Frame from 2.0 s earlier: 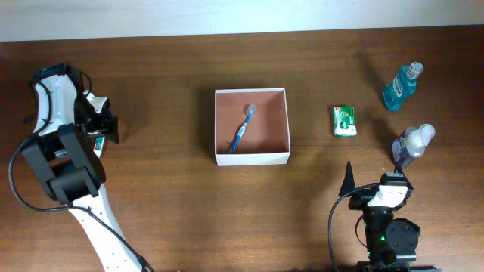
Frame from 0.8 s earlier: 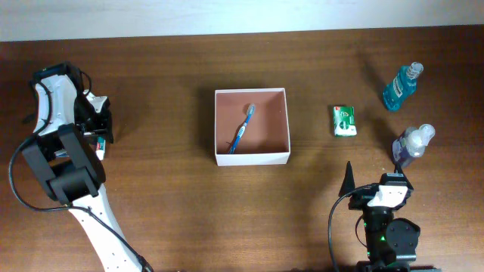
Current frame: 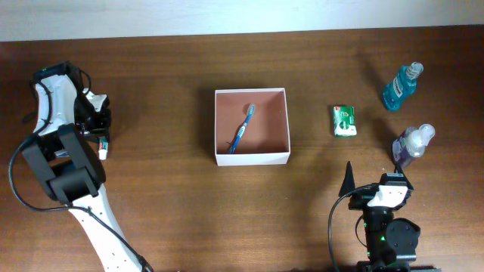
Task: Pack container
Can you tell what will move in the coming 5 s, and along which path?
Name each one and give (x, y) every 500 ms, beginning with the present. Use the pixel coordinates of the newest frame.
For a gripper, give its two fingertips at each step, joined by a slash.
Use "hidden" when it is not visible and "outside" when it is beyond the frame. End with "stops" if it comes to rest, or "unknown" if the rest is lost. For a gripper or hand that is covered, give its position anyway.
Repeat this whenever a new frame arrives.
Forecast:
toothpaste tube: (104, 136) (106, 135) (110, 91) (195, 67) (239, 106) (265, 129) stops
robot's left gripper: (102, 142)/(110, 141) (107, 141)/(110, 141) (114, 96)/(116, 95) (198, 76)/(200, 77) (237, 102)/(237, 103) (232, 109)/(235, 111) (222, 101)/(247, 113) (143, 71)/(181, 80) (54, 120)/(93, 113) (42, 148)/(78, 139) (46, 149)/(78, 141)

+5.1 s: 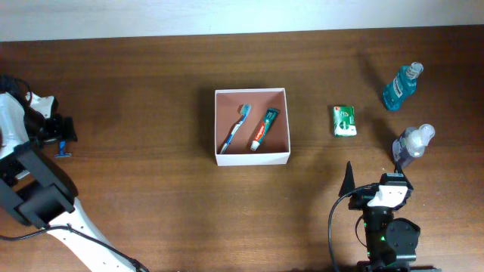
robot's left gripper: (46, 147)/(77, 140) (44, 144)/(75, 137) (46, 145)/(76, 138) (52, 150)/(80, 143) (52, 148)/(79, 142) (53, 148)/(78, 142) (55, 149)/(78, 144) (63, 148)/(67, 147) (52, 114)/(52, 114) (54, 120)/(66, 118) (48, 137)/(60, 132)

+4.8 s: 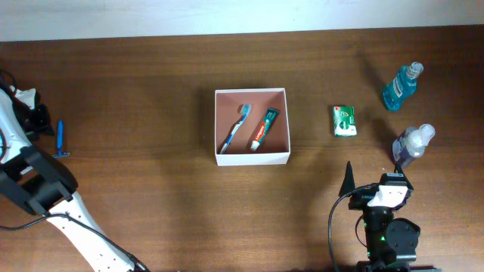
blue razor: (60, 139) (60, 139) (60, 139) (60, 139) (70, 108) (159, 65) (230, 65) (238, 88) (246, 111) (252, 127) (258, 127)
robot's left gripper: (43, 138)/(55, 134) (49, 136)/(61, 132) (57, 142)/(68, 138) (64, 142)/(64, 142) (69, 115)/(70, 114) (162, 69)/(164, 70) (228, 68)/(229, 69) (254, 109)/(255, 110) (251, 126)/(253, 126) (252, 130)/(254, 130) (258, 129)/(260, 129)

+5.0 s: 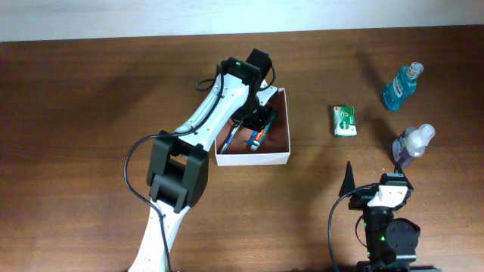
robot's left gripper: (258, 129)/(260, 129) (256, 129)/(258, 129) (255, 130)/(259, 131) (252, 129)/(261, 132) (250, 108)/(259, 112) (229, 114)/(236, 117) (233, 120)/(240, 122) (225, 65)/(260, 79) (173, 64)/(218, 79) (135, 126)/(184, 133) (78, 172)/(130, 159)

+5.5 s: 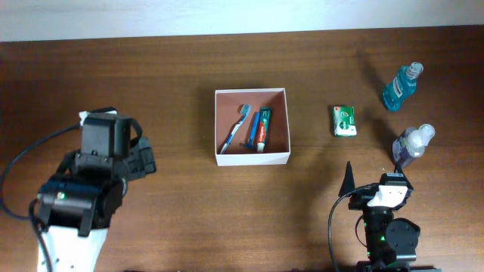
robot's left gripper: (91, 162)/(138, 150) (99, 158)/(145, 148) stops
robot's right gripper: (349, 163)/(390, 164) (349, 163)/(390, 164) (350, 160)/(392, 160) (379, 158)/(431, 158) (383, 157)/(437, 157) (394, 119)/(456, 117) (352, 104)/(396, 99) (323, 111)/(356, 108) (321, 122)/(352, 121) (329, 123)/(360, 123) (326, 122)/(357, 123)

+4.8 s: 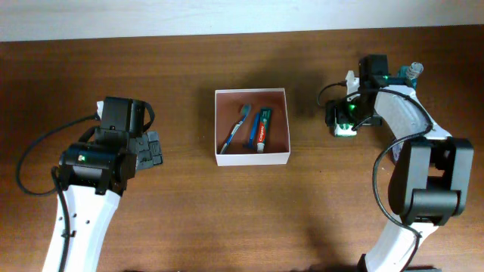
green soap packet: (344, 121) (344, 121) (344, 121) (346, 103) (349, 81) (282, 86) (252, 101) (241, 111) (237, 111) (231, 112) (228, 113)
robot's right gripper: (327, 120)/(358, 121) (326, 119)/(357, 119) (327, 123)/(353, 123) (336, 120)/(347, 121) (337, 81)/(349, 83) (270, 89)/(282, 91) (242, 103)/(254, 104) (232, 110)/(244, 111) (230, 112)/(242, 113) (222, 114)/(233, 115) (222, 116)/(233, 118)

